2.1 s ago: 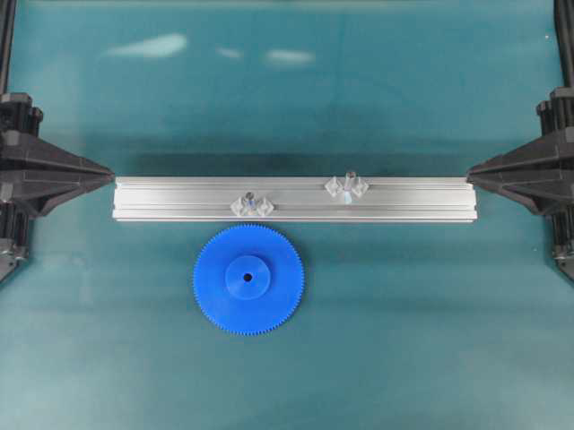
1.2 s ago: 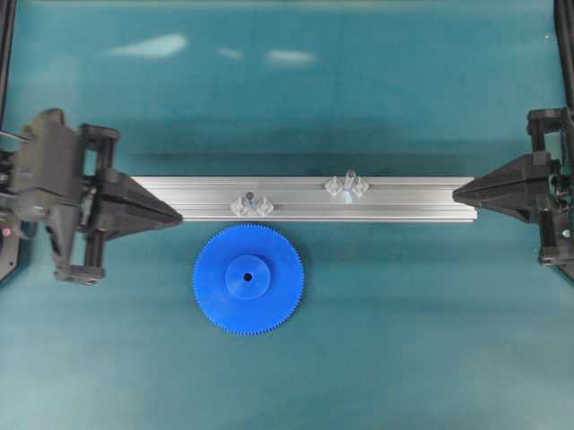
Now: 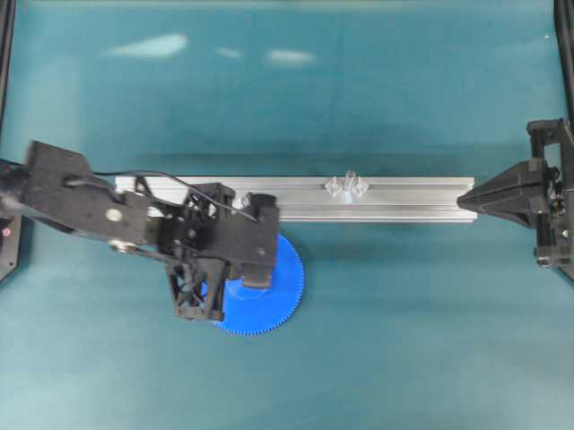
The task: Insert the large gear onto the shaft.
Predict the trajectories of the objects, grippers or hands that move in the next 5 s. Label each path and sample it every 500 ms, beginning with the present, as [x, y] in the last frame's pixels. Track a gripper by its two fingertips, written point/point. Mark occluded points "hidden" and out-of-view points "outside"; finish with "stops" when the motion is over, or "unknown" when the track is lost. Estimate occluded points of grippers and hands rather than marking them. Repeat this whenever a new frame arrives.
left gripper: [239, 261]/[237, 270] [246, 255]/[242, 283] [249, 251]/[243, 293] [249, 253]/[242, 298] [250, 254]/[241, 304] [252, 251]/[243, 304] stops

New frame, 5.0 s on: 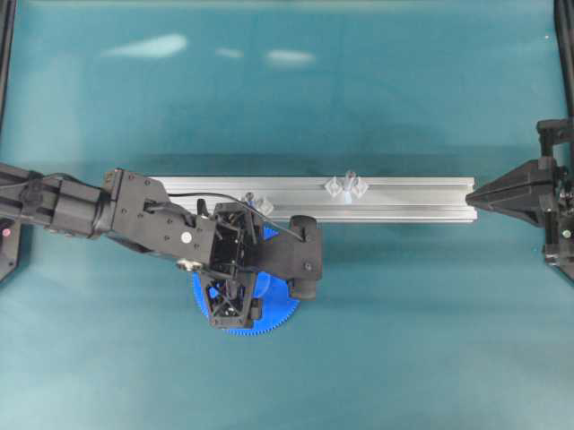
large blue gear: [248, 279] [248, 279] [248, 279] [247, 279] [247, 279] [254, 278] [261, 276] [275, 260] [297, 234] [324, 203] [349, 186]
left gripper: [252, 249]/[245, 305] [252, 251]/[244, 303] [251, 254]/[244, 301] [249, 257]/[243, 300] [249, 257]/[243, 300] [256, 255]/[251, 299] [264, 253]/[259, 297] [279, 237]/[273, 281] [302, 209]/[293, 254] [331, 177]/[320, 222] [356, 159]/[343, 205]

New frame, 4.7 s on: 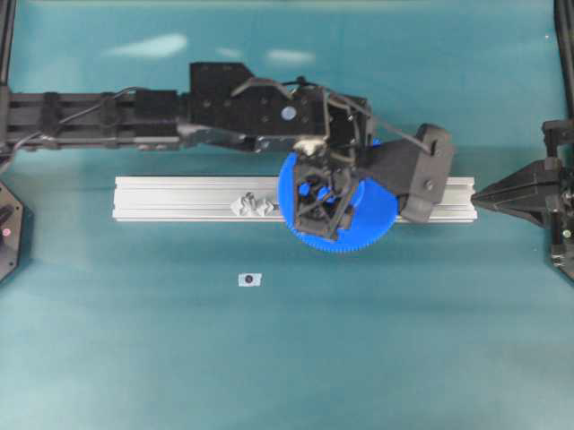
large blue gear: [338, 191] [357, 182] [358, 173] [356, 172] [349, 177] [352, 181] [351, 171] stops
left gripper: [345, 165]/[333, 210] [365, 155]/[352, 201] [365, 145]/[354, 192] [362, 143]/[352, 191] [354, 150]/[345, 196] [359, 155]/[349, 200] [356, 144]/[347, 189] [356, 145]/[348, 189] stops

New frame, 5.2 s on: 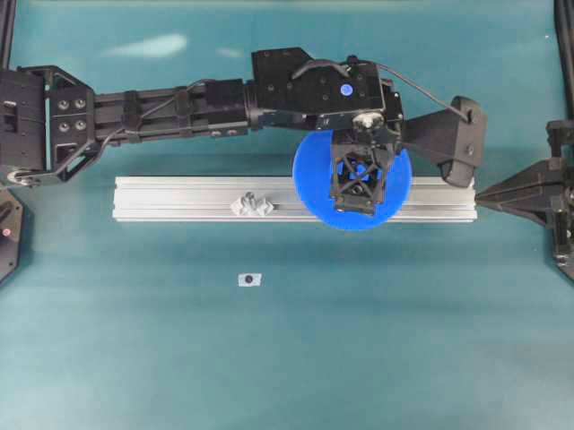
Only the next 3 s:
left gripper: [359, 142]/[352, 193] [371, 138]/[367, 191] [375, 133]/[375, 187] [357, 119]/[360, 173] [338, 105]/[345, 159] [324, 116]/[334, 170] [324, 137]/[333, 191]

